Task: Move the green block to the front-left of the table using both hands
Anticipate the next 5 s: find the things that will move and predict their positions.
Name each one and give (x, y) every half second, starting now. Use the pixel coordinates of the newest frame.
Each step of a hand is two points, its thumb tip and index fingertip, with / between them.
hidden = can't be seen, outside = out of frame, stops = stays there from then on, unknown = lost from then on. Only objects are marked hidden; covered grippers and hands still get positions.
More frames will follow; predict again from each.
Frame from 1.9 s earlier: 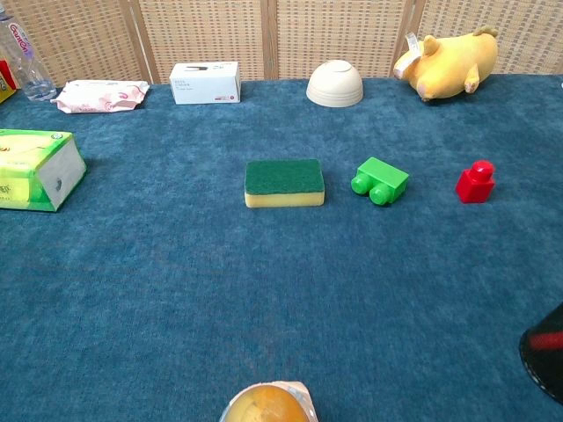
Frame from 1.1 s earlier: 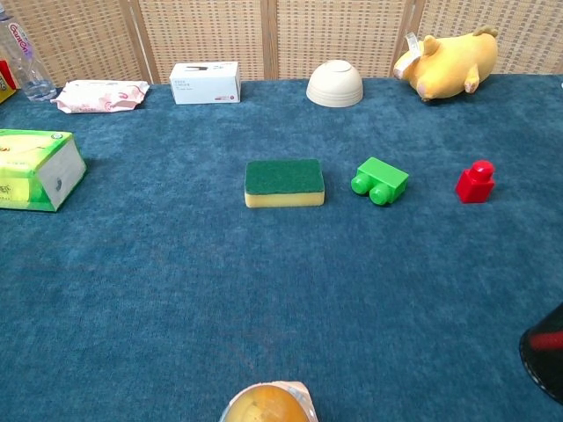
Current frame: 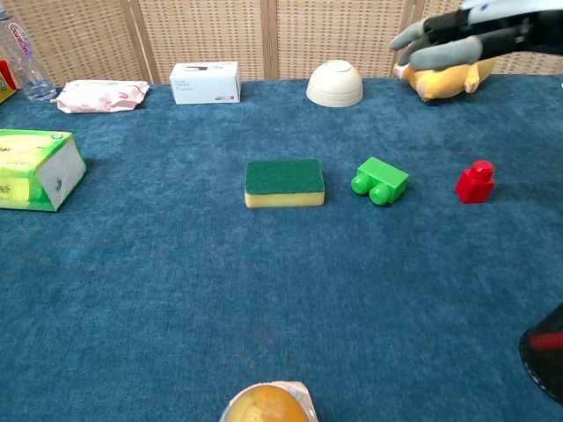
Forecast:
green toy block: (380, 180) (380, 180) (380, 180) (379, 187) (371, 207) (369, 214) (369, 215) (369, 221) (364, 260) (362, 269) (362, 269)
right robot hand: (412, 62)/(391, 47) (363, 118)/(355, 103) (368, 152)/(362, 136) (379, 175)/(370, 157) (397, 210)/(377, 183) (398, 211)/(369, 178) (377, 188)/(357, 162) (366, 203)/(347, 177) (361, 253)/(334, 214) (386, 240)/(337, 175) (425, 232)/(329, 148)

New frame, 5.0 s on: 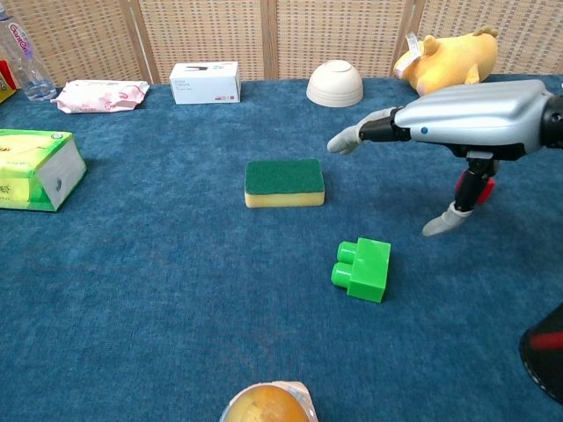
green toy block: (362, 269) (362, 269) (362, 269) (362, 269) (357, 268) (346, 269) (340, 270) (340, 270) (340, 270) (328, 269) (298, 269)
right robot hand: (425, 232)/(329, 148) (425, 251)/(322, 177) (421, 258)/(314, 194) (408, 274)/(299, 221) (384, 279)/(275, 225) (348, 285)/(241, 225) (313, 297)/(206, 234) (377, 258)/(269, 201) (391, 260)/(284, 213) (361, 268)/(254, 216) (326, 278)/(221, 220)

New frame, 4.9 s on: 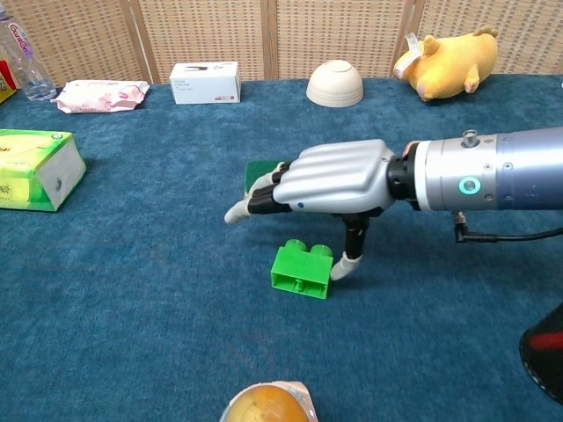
green toy block: (302, 269) (283, 270) (283, 270) (283, 270) (283, 270) (283, 270) (283, 270) (283, 270) (281, 270) (279, 271) (275, 274)
left robot hand: outside outside outside outside (48, 212)/(106, 149) (142, 251)/(214, 186) (228, 295)/(296, 239) (257, 312)/(311, 267) (246, 307)/(293, 265) (245, 307)/(291, 264) (260, 333)/(306, 293)
right robot hand: (333, 277)/(227, 220) (302, 284)/(196, 223) (378, 194)/(292, 112) (483, 148)/(431, 58) (561, 158)/(540, 74) outside outside outside outside outside outside

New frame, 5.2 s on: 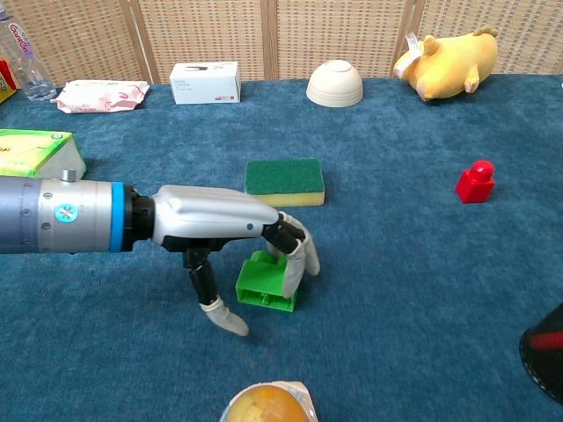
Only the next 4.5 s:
green toy block: (267, 281) (226, 298) (189, 310) (174, 320) (169, 324) (165, 329) (142, 364) (125, 380) stops
left robot hand: (245, 332)/(288, 295) (189, 353)/(236, 315) (133, 367)/(186, 328) (95, 388)/(156, 343) (99, 370)/(163, 322) (96, 389)/(161, 341) (37, 420)/(128, 381) (4, 420)/(87, 412) (2, 378)/(80, 329) (0, 284)/(42, 224)

